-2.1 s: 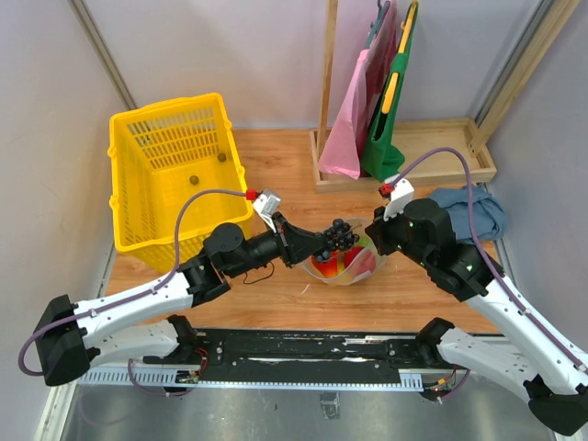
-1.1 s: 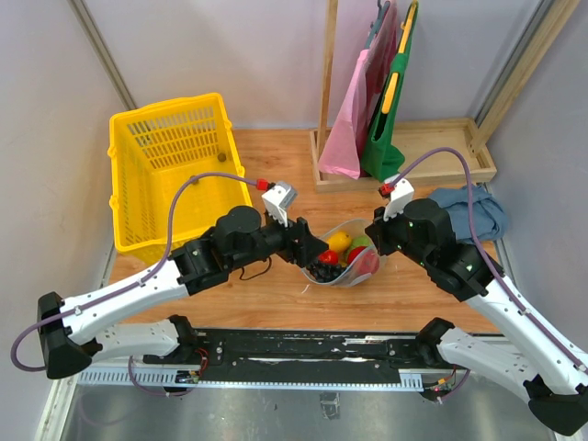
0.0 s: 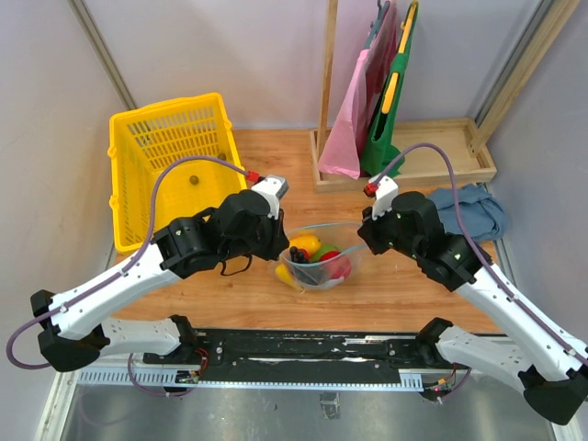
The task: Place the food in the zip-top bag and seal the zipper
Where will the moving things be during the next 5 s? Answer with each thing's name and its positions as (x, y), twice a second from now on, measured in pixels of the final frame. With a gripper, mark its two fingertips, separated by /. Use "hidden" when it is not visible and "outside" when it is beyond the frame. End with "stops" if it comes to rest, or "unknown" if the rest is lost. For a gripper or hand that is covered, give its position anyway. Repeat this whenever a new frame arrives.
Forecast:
clear zip-top bag: (320, 257) (312, 256) (307, 255) (303, 255) (304, 257) (304, 260) (310, 261) (311, 264) (314, 267) stops
dark grape bunch: (304, 264) (289, 264) (286, 262) (284, 260) (284, 262) (284, 264) (291, 269) (293, 270) stops
red apple: (335, 265) (325, 269) (321, 270) (318, 271) (322, 271) (325, 271) (334, 274) stops
yellow-orange mango: (304, 244) (298, 245) (296, 243) (295, 242) (297, 247) (299, 252) (310, 256) (310, 258) stops
green fruit: (326, 255) (320, 256) (318, 257) (316, 258) (324, 266) (331, 273) (346, 281) stops
small red fruit: (300, 255) (288, 255) (285, 253) (282, 251) (284, 254) (287, 258) (297, 262) stops
robot's left gripper: (289, 242)/(289, 242) (271, 242)/(271, 242) (267, 236)/(268, 236) (268, 234)/(268, 234) (266, 232)/(266, 232) (252, 234)/(255, 235) (279, 206)/(297, 220) (340, 233)/(344, 258) (351, 257)/(350, 267) (351, 262)/(351, 264) (337, 258)/(337, 260)
robot's right gripper: (359, 231)/(360, 231) (345, 241)/(359, 226) (349, 276)/(365, 248) (336, 276)/(346, 251) (337, 263)/(338, 259) (342, 259)/(342, 259) (343, 258)/(343, 257) (344, 259)/(344, 259) (344, 261)/(344, 261) (346, 261)/(346, 261) (347, 258)/(348, 257)

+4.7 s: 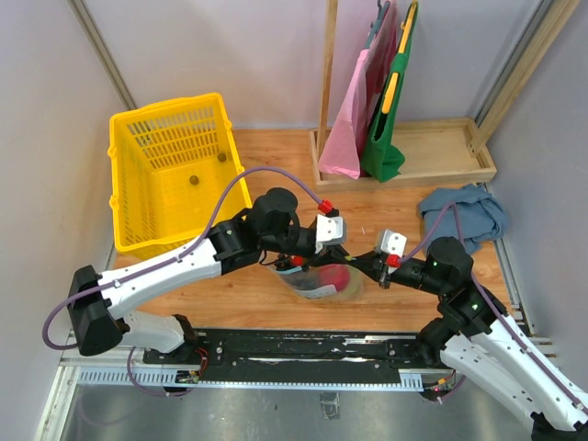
green fruit: (347, 284) (348, 285) (348, 285) (349, 285) (349, 285) (350, 285) (350, 285) (350, 284) (351, 283) (351, 278) (350, 272)
robot's left gripper: (348, 260)/(348, 262) (336, 259)/(336, 260) (342, 263)/(342, 264) (344, 254)/(345, 263) (346, 257)/(346, 260) (342, 256)/(342, 258) (337, 254)/(338, 256) (337, 251)/(337, 253) (339, 254)/(340, 256) (337, 251)/(338, 253) (323, 249)/(324, 251)
robot's right gripper: (346, 260)/(346, 259) (345, 261)/(346, 258) (336, 264)/(338, 256) (336, 261)/(336, 261) (337, 261)/(337, 260) (341, 257)/(341, 257) (343, 256)/(343, 256) (343, 257)/(344, 256) (340, 256)/(342, 251) (346, 249)/(346, 249) (364, 239)/(364, 239)

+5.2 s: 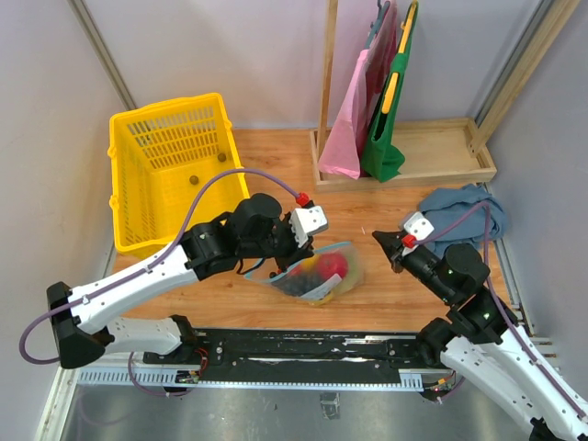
clear zip-top bag: (311, 273) (309, 276) (309, 275) (318, 273) (336, 269) (337, 248) (337, 225) (337, 217) (345, 243) (347, 252) (347, 252)
dark grape bunch: (294, 284) (292, 286) (293, 286) (301, 283) (317, 278) (319, 252) (318, 225) (326, 226) (332, 257) (333, 266) (333, 266)
red apple: (332, 266) (331, 270) (331, 269) (338, 267) (354, 262) (356, 241) (355, 220) (357, 215) (365, 241) (367, 249) (367, 249)
yellow-orange mango: (308, 263) (306, 266) (307, 266) (312, 264) (325, 260) (329, 238) (329, 215) (329, 204) (336, 223) (339, 231) (339, 231)
green fruit: (348, 270) (345, 275) (346, 275) (351, 276) (363, 278) (361, 259) (357, 241) (356, 214) (361, 218) (363, 222) (363, 222)
small red fruit: (293, 270) (292, 273) (293, 273) (298, 271) (309, 267) (313, 242) (315, 217) (316, 213) (322, 243) (323, 252) (323, 252)
yellow banana: (319, 294) (317, 296) (318, 296) (321, 296) (328, 297) (327, 273) (323, 250) (321, 215) (323, 220) (323, 225) (323, 225)
robot's left gripper: (313, 252)/(314, 254) (312, 256)/(312, 258) (315, 258)/(315, 260) (317, 255)/(318, 257) (309, 256)/(310, 258) (297, 258)/(298, 259) (295, 224)/(297, 225) (294, 204)/(296, 205) (286, 224)/(304, 239) (205, 175)/(237, 175) (130, 207)/(166, 201)
robot's right gripper: (373, 232)/(373, 232) (344, 256)/(352, 237) (330, 256)/(334, 241) (340, 244)/(341, 243) (369, 227)/(369, 227) (390, 217)/(390, 217) (387, 200)/(388, 200) (384, 187)/(385, 187) (387, 227)/(404, 221) (402, 227)/(440, 220) (432, 227)/(475, 226)

